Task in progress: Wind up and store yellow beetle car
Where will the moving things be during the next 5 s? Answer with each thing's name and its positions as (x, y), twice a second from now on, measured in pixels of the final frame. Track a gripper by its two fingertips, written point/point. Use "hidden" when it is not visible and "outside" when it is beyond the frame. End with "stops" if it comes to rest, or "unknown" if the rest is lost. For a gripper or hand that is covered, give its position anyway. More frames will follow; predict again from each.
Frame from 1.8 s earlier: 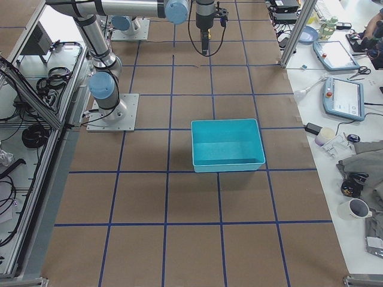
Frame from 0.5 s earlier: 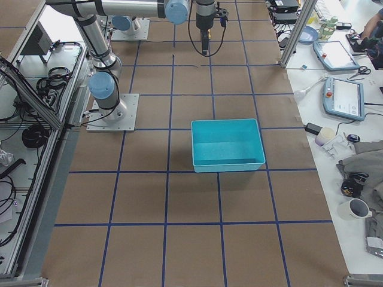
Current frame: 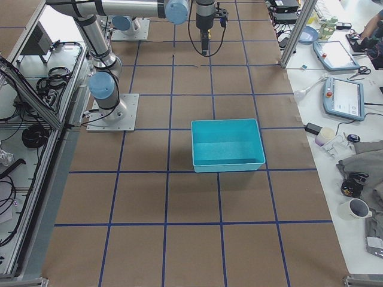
robot's left gripper: outside outside outside outside outside outside outside (210, 7)/(197, 10) (213, 20)/(200, 20) (214, 27)/(202, 25) (214, 30)/(202, 29)

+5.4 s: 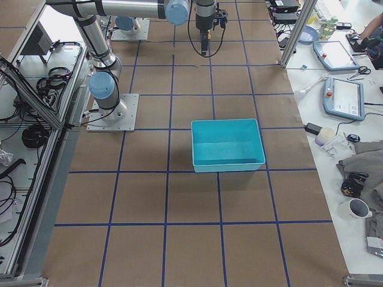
yellow beetle toy car: (208, 36) (208, 36) (208, 36) (208, 36) (208, 36) (208, 33) hidden hidden hidden hidden (212, 57)
robot's left gripper: (213, 31)/(201, 30) (214, 32)/(202, 32) (212, 33)/(202, 33) (211, 34)/(202, 34) (210, 34)/(203, 34) (210, 32)/(204, 32) (210, 28)/(204, 28) (209, 24)/(204, 24) (209, 22)/(204, 22) (211, 20)/(201, 21) (212, 19)/(202, 20)

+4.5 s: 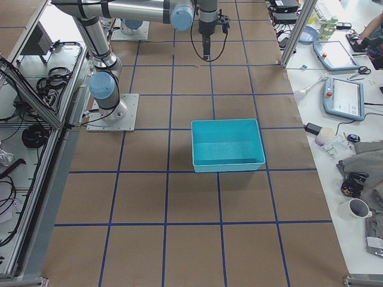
yellow beetle toy car: hidden (212, 57) (214, 74) (217, 101) (219, 117) stops
robot's left gripper: (212, 20)/(201, 21) (212, 19)/(202, 20) (213, 16)/(202, 17) (213, 8)/(203, 12) outside outside outside outside outside outside outside
robot's right gripper: (205, 48)/(205, 59) (206, 48)/(207, 60) (208, 49)/(209, 61) (211, 50)/(212, 61) (212, 56)/(215, 68) (216, 73)/(227, 83) (217, 92)/(233, 98) (214, 110)/(230, 114) (212, 116)/(227, 119) (213, 120)/(224, 123) (214, 117)/(222, 120)

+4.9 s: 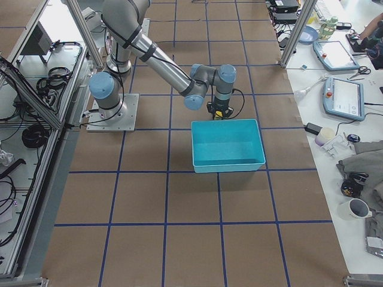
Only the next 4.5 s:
yellow beetle toy car: (219, 116) (231, 106) (241, 99) (233, 118) (225, 136) (220, 149) stops
robot's right gripper: (214, 118)/(222, 120) (223, 104)/(231, 106) (236, 99)/(246, 101) (227, 126)/(236, 129) (216, 142)/(225, 145) (218, 143)/(228, 147) (223, 132)/(240, 139) (222, 102)/(234, 113) (221, 70)/(223, 82) (214, 50)/(211, 62)

